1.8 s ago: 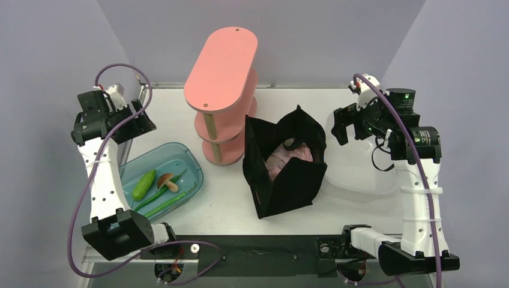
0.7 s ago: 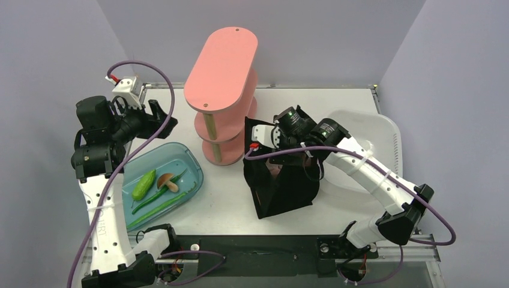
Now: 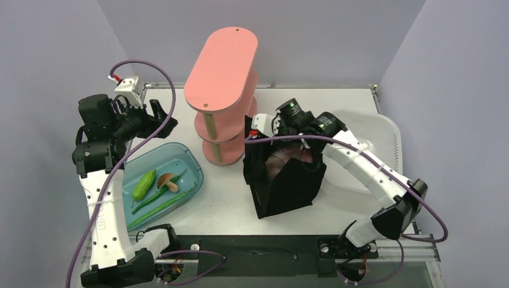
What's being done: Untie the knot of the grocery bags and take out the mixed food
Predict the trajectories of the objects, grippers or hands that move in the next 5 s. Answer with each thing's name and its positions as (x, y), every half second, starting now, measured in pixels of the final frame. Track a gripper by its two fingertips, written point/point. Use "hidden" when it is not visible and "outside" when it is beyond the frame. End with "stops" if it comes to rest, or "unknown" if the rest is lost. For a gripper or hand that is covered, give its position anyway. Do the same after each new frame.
pink plastic grocery bag: (287, 161) (287, 161) (287, 161) (289, 161) (286, 171) (286, 171) (286, 171) (286, 163) (287, 149) (289, 137) (287, 135)
robot's left gripper: (158, 118)/(175, 120) (181, 111)/(196, 121) (258, 135)/(260, 155) (280, 172)/(277, 187) (273, 183)/(268, 195) (270, 194)/(263, 204) (271, 192)/(264, 202) (265, 184)/(260, 197) (262, 167)/(259, 183) (283, 141)/(282, 165) (302, 135)/(301, 155)
robot's right gripper: (290, 136)/(290, 136) (332, 111)/(332, 111) (342, 122)/(360, 118) (311, 128)/(325, 117) (299, 180)/(302, 165) (302, 173)/(309, 152) (308, 169)/(312, 156) (302, 149)/(302, 149) (304, 124)/(304, 124) (303, 113)/(303, 113) (296, 113)/(296, 113)

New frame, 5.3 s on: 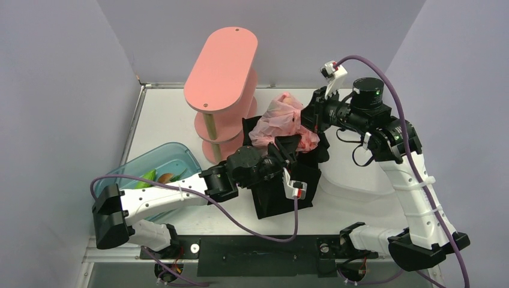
black tote bag: (285, 164) (285, 164) (284, 164) (284, 163) (284, 163) (285, 156) (290, 115) (299, 86) (302, 81) stops
pink plastic grocery bag: (285, 135) (285, 135) (282, 101) (231, 68) (162, 64) (152, 86) (178, 97) (215, 106) (242, 139) (251, 173) (251, 179)
robot's left gripper: (299, 137)/(299, 142) (299, 125)/(299, 125) (291, 62)/(291, 62) outside outside (129, 32)/(129, 32) (180, 48)/(180, 48) (226, 54)/(226, 54) (262, 111)/(262, 111) (272, 152)/(272, 152) (239, 177)/(237, 189)
robot's right gripper: (294, 117)/(294, 117) (308, 93)/(329, 84) (356, 78)/(388, 73) (304, 95)/(324, 79) (273, 128)/(277, 106) (280, 113)/(280, 113) (304, 68)/(304, 68) (323, 42)/(326, 41) (325, 25)/(349, 15) (318, 88)/(336, 78) (305, 150)/(316, 140)

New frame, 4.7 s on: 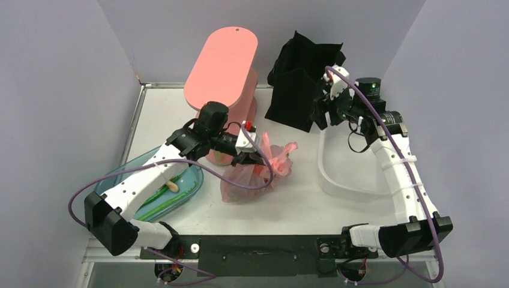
pink plastic grocery bag: (255, 172) (248, 184) (247, 185) (246, 185) (248, 184) (250, 185) (253, 187) (259, 184) (262, 186) (264, 185) (264, 182)
robot's left gripper: (267, 162)/(267, 162) (228, 180)/(227, 193) (231, 168)/(234, 179) (232, 180)/(232, 180) (223, 180)/(223, 180) (228, 177)/(228, 177) (235, 183)/(235, 183) (229, 179)/(229, 179) (213, 184)/(213, 184) (220, 175)/(220, 175) (221, 176)/(221, 176)
robot's right gripper: (313, 116)/(327, 107) (298, 170)/(306, 158) (272, 169)/(277, 157) (272, 170)/(272, 170) (302, 173)/(302, 173) (305, 181)/(312, 166) (262, 179)/(269, 160) (282, 166)/(282, 166) (304, 165)/(304, 165) (280, 165)/(288, 151) (287, 162)/(287, 162)

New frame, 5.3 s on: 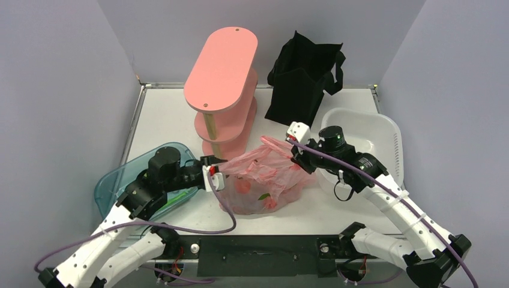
pink plastic grocery bag: (264, 180) (264, 173) (264, 175) (264, 175) (265, 175) (265, 176) (264, 179) (265, 182) (264, 175) (266, 164) (264, 179)
robot's left gripper: (228, 162)/(230, 173) (260, 146)/(264, 158) (234, 141)/(235, 142) (232, 155)/(236, 165) (228, 145)/(234, 158) (250, 129)/(255, 143) (258, 126)/(262, 141) (263, 128)/(267, 142) (259, 121)/(259, 121) (234, 143)/(234, 143) (205, 220)/(205, 220)
robot's right gripper: (293, 159)/(293, 159) (296, 151)/(296, 151) (308, 157)/(308, 157) (298, 164)/(311, 151) (276, 150)/(285, 139) (299, 145)/(299, 145) (305, 160)/(305, 160) (310, 172)/(310, 172) (308, 155)/(308, 155) (313, 143)/(313, 143) (308, 175)/(308, 175)

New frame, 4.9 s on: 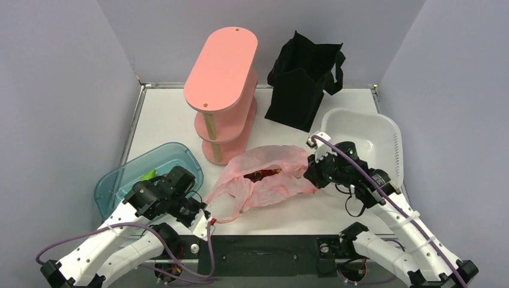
robot's left gripper: (208, 218)/(208, 218) (211, 196)/(208, 207) (213, 179)/(212, 196) (233, 173)/(230, 189) (263, 182)/(258, 199) (240, 194)/(239, 195) (224, 215)/(224, 215) (234, 208)/(229, 219) (242, 179)/(242, 193) (234, 169)/(237, 181) (263, 175)/(264, 190)
robot's right gripper: (306, 174)/(306, 174) (304, 174)/(317, 160) (284, 159)/(296, 137) (266, 179)/(273, 157) (282, 161)/(282, 161) (276, 156)/(276, 156) (282, 130)/(282, 130) (270, 141)/(280, 125) (243, 135)/(254, 116) (266, 169)/(267, 166) (312, 165)/(318, 156)

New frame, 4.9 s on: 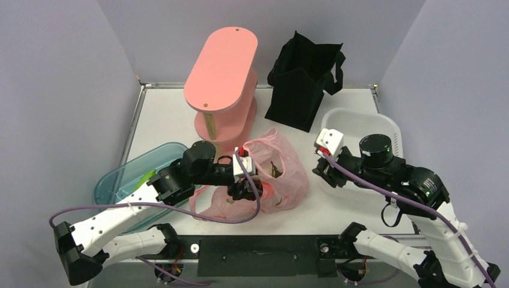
pink plastic grocery bag: (261, 180) (262, 179) (262, 179) (261, 178) (263, 175) (262, 176) (260, 174) (260, 175) (261, 170) (262, 170) (265, 182)
robot's left gripper: (261, 175)/(262, 189) (267, 182)/(266, 200) (262, 188)/(260, 206) (260, 172)/(266, 185) (279, 193)/(279, 193) (263, 189)/(263, 197) (288, 187)/(288, 188) (280, 200)/(275, 210) (259, 195)/(255, 210) (253, 187)/(252, 200) (241, 226)/(235, 235)
robot's right gripper: (313, 167)/(317, 161) (288, 132)/(302, 124) (271, 143)/(281, 135) (275, 140)/(275, 140) (281, 132)/(281, 132) (281, 127)/(281, 127) (279, 126)/(279, 126) (281, 126)/(281, 126) (282, 126)/(290, 120) (276, 150)/(293, 139) (303, 189)/(303, 189)

